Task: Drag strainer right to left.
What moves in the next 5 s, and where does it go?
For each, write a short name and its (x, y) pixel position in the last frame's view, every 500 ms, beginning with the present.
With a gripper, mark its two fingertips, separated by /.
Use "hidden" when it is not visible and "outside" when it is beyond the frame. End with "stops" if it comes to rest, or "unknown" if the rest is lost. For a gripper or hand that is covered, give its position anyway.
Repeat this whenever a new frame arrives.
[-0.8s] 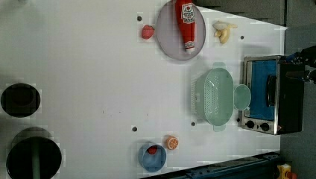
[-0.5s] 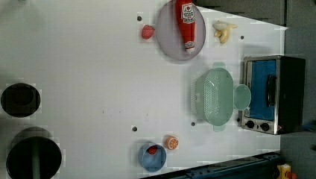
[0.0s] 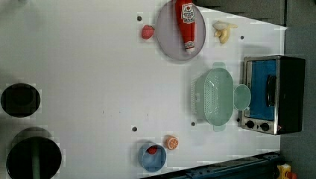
green oval strainer: (214, 97) (214, 97) (214, 97) (214, 97) (207, 98) (196, 100) (180, 98) (166, 98) (154, 100) (140, 104) (130, 105)
black robot gripper: outside (209, 96)/(220, 115) (207, 92)/(214, 112) (205, 87)/(207, 108) (197, 88)/(198, 109) (186, 90)/(187, 112) (167, 88)/(168, 111) (151, 88)/(153, 112) (137, 89)/(140, 115) (121, 92)/(124, 119) (109, 92)/(112, 118)

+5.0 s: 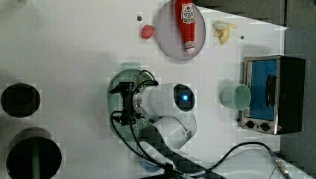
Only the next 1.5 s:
green oval strainer: (131, 105) (116, 106) (122, 106) (126, 107)
black robot gripper: (110, 92)/(113, 118) (101, 92)/(104, 117) (148, 73)/(158, 99) (182, 59)/(196, 85)

